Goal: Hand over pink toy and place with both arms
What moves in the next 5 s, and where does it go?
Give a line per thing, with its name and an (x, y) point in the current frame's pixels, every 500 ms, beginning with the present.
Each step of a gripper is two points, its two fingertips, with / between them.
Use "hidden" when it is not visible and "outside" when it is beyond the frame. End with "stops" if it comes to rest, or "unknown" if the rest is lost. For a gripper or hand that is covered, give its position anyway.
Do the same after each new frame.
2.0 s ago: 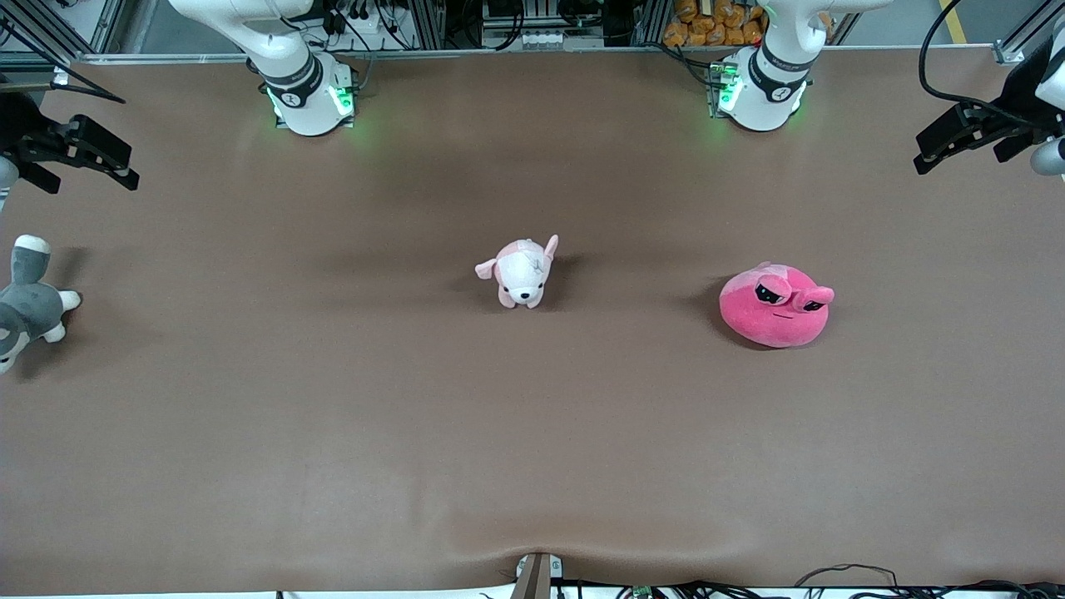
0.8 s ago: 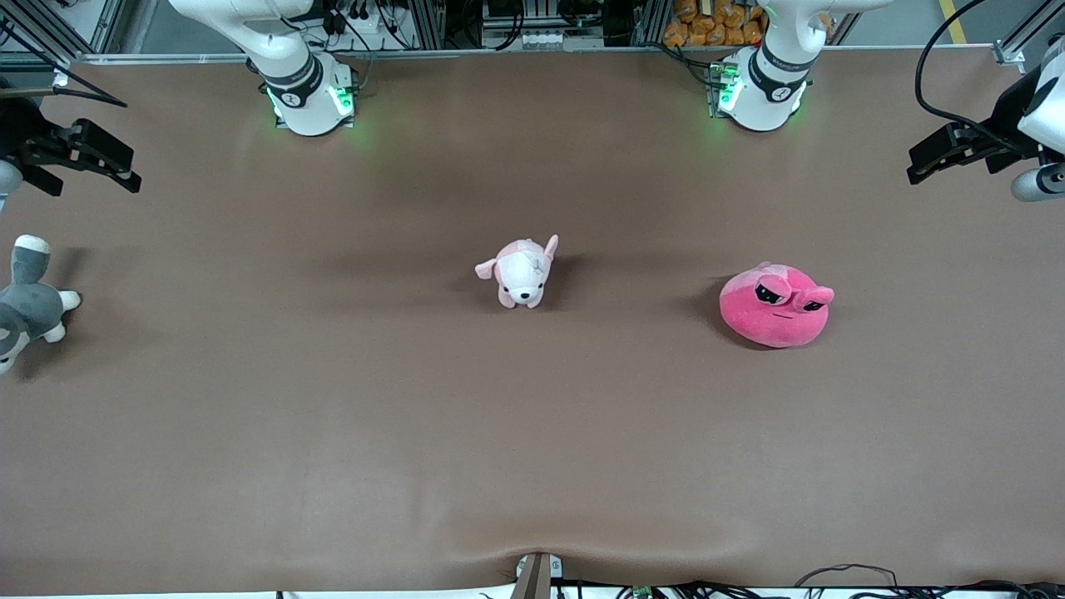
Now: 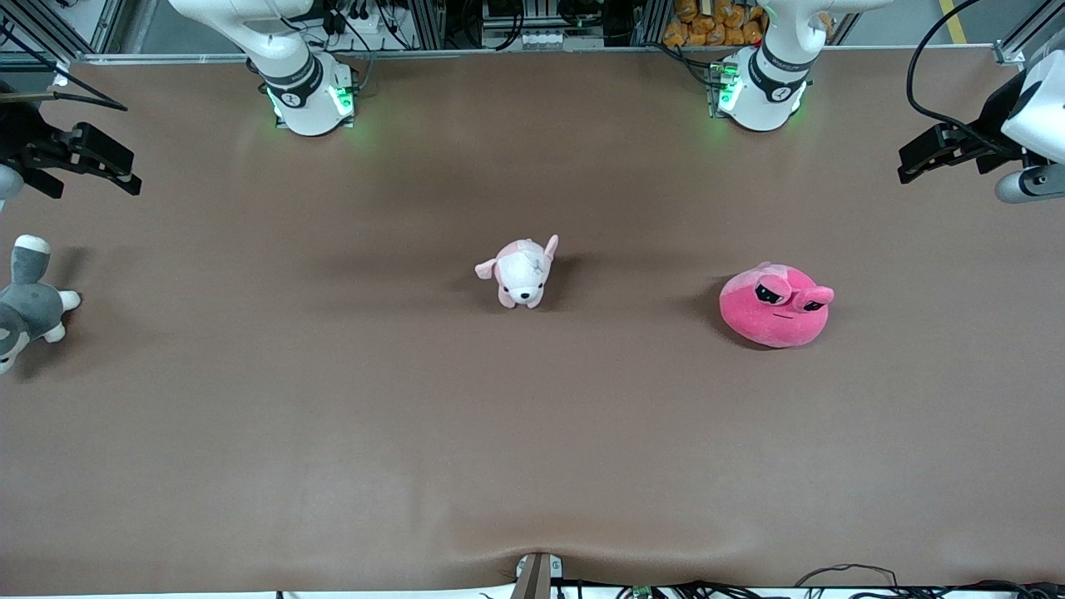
robot's left gripper: (906, 183)/(979, 171) (906, 180)/(980, 169) (902, 186)/(975, 175) (895, 191)/(967, 181) (884, 196)/(954, 187) (864, 209)/(929, 201) (856, 222)/(915, 206) (865, 238)/(918, 217) (867, 245)/(912, 214) (860, 258)/(891, 218) (837, 290)/(844, 241)
robot's right gripper: (63, 191)/(136, 188) (65, 192)/(137, 189) (67, 195)/(138, 192) (75, 213)/(145, 210) (56, 213)/(126, 213) (55, 215)/(125, 215) (49, 224)/(119, 225) (39, 226)/(109, 228) (42, 226)/(112, 228) (45, 226)/(115, 228) (78, 221)/(143, 234)

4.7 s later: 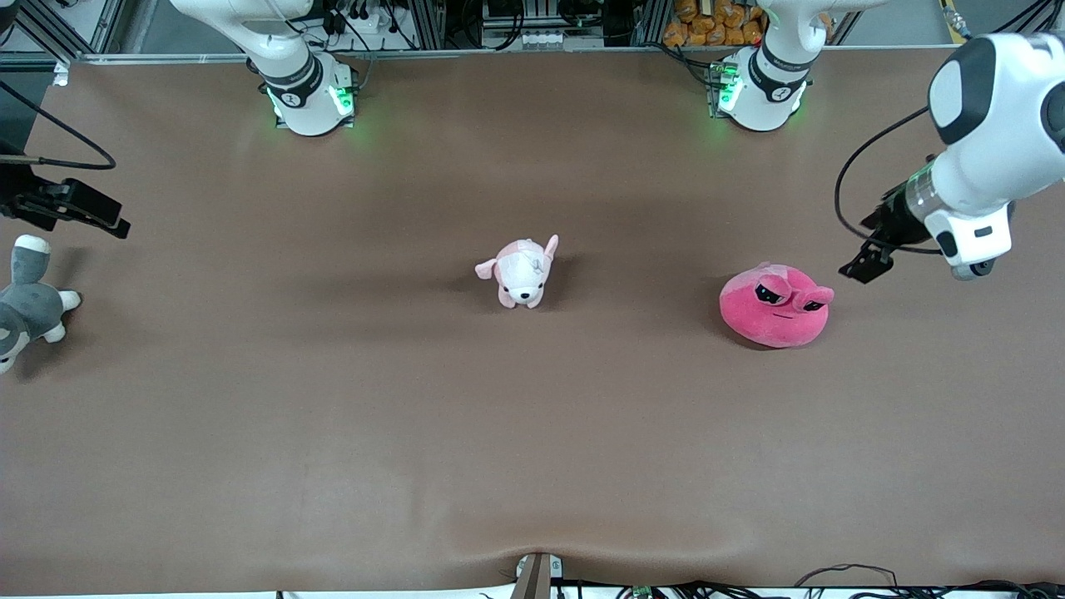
bright pink round plush toy: (775, 306) (775, 306) (775, 306) (775, 306) (774, 306) (774, 309) (780, 323) (769, 318) (739, 303) (642, 271) (593, 251)
robot's left gripper: (848, 272)/(868, 227) (830, 305)/(830, 256) (822, 316)/(816, 267) (822, 320)/(814, 272) (809, 316)/(804, 288) (806, 308)/(804, 301) (808, 316)/(807, 310) (814, 306)/(813, 299) (770, 289)/(770, 282) (646, 248)/(647, 241) (591, 225)/(592, 218)
robot's right gripper: (55, 224)/(123, 231) (93, 213)/(156, 231) (104, 204)/(162, 226) (145, 187)/(193, 220) (222, 164)/(258, 209) (226, 163)/(261, 209) (309, 158)/(335, 210) (420, 166)/(426, 228) (516, 178)/(510, 240) (567, 194)/(553, 253) (568, 177)/(559, 233)

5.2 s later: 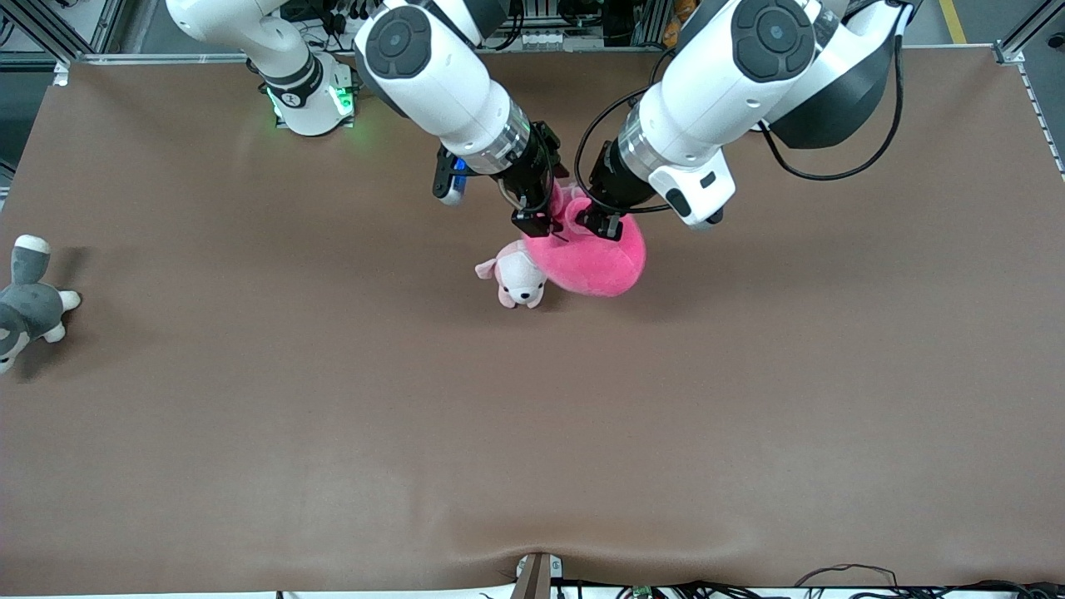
bright pink round plush toy: (586, 246) (582, 245) (555, 241) (463, 259) (262, 260) (189, 302) (214, 318) stops
robot's left gripper: (582, 220)/(583, 213) (577, 219)/(578, 211) (579, 231)/(580, 201) (633, 260)/(637, 199) (743, 253)/(774, 202) (819, 250)/(870, 208) (892, 232)/(959, 205) (900, 223)/(973, 205) (891, 185)/(963, 170) stops
robot's right gripper: (564, 177)/(557, 229) (543, 204)/(541, 219) (528, 214)/(526, 223) (428, 229)/(425, 239) (205, 244)/(204, 253) (142, 307)/(143, 315) (165, 316)/(167, 323) (162, 309)/(174, 338) (95, 283)/(121, 326) (16, 196)/(85, 208) (33, 176)/(103, 174)

